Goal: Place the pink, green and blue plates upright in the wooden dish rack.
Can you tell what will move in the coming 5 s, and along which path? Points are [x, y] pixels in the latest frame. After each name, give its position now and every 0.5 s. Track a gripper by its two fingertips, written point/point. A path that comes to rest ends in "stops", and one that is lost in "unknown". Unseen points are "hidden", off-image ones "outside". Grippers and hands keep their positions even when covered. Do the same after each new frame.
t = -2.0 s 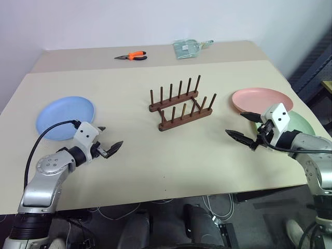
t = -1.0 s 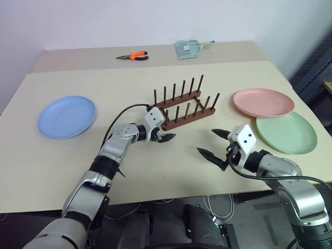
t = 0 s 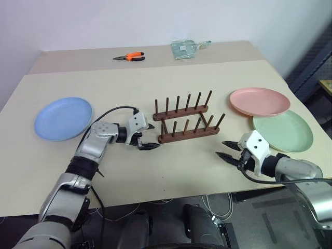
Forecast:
wooden dish rack: [188, 119] [192, 114] [189, 105] stops
pink plate: [263, 102] [263, 102] [263, 102] [263, 98] [263, 86] [255, 68] [231, 70] [218, 81] [218, 85] stops
green plate: [286, 131] [286, 131] [286, 131] [286, 131] [286, 131] [286, 131] [286, 131] [286, 131] [287, 129] [283, 103] [246, 20]
left gripper: [161, 145]/[155, 128] [167, 145]/[164, 139] [173, 135]/[168, 131] [177, 143]/[173, 136] [182, 140]/[177, 133] [182, 137]/[177, 130] [181, 137]/[176, 129] [181, 138]/[176, 130] [181, 140]/[177, 132] [181, 140]/[177, 133] [178, 141]/[173, 134]
right gripper: [215, 152]/[222, 142] [210, 135]/[212, 134] [218, 121]/[225, 113] [237, 113]/[247, 98] [245, 102]/[250, 95] [237, 72]/[242, 70] [227, 57]/[227, 58] [243, 67]/[250, 66] [271, 105]/[286, 98] [258, 106]/[266, 101] [235, 12]/[240, 11]

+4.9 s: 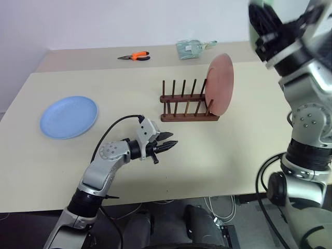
green plate: [263, 10] [178, 60] [190, 53] [196, 65] [197, 83] stops
blue plate: [66, 118] [66, 118] [66, 118] [66, 118] [66, 118] [66, 118] [66, 118] [83, 105] [111, 84] [139, 62] [144, 59]
left gripper: [178, 141]/[174, 134] [176, 141]/[172, 133] [176, 140]/[171, 133] [176, 140]/[171, 133] [166, 139]/[162, 133] [119, 133]/[116, 134] [71, 128]/[70, 134] [71, 113]/[71, 116] [90, 87]/[89, 89] [109, 61]/[107, 62] [114, 53]/[110, 55]
right gripper: [250, 4]/[257, 3] [176, 44]/[175, 46] [190, 34]/[189, 36] [193, 39]/[192, 41] [186, 49]/[186, 48] [170, 66]/[177, 51] [154, 84]/[167, 53] [150, 88]/[162, 63] [148, 88]/[154, 76] [145, 87]/[147, 88] [146, 85]/[147, 94]

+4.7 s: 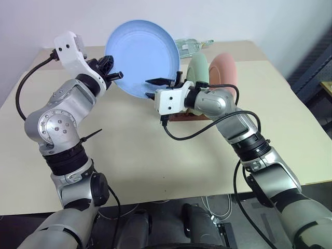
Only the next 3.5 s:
blue plate: [142, 59] [144, 59] [148, 59] [156, 61] [164, 63] [170, 65] [173, 74] [176, 83]
left gripper: [112, 56]/[109, 57] [115, 51]/[111, 53] [120, 54]/[113, 55] [131, 83]/[121, 79] [143, 111]/[128, 103] [149, 129]/[132, 118] [148, 130]/[131, 119] [146, 132]/[129, 121]
right gripper: [145, 81]/[145, 93] [147, 87]/[148, 95] [149, 90]/[151, 94] [155, 78]/[156, 81] [160, 66]/[160, 69] [171, 59]/[171, 59] [202, 72]/[211, 64] [232, 85]/[250, 68]

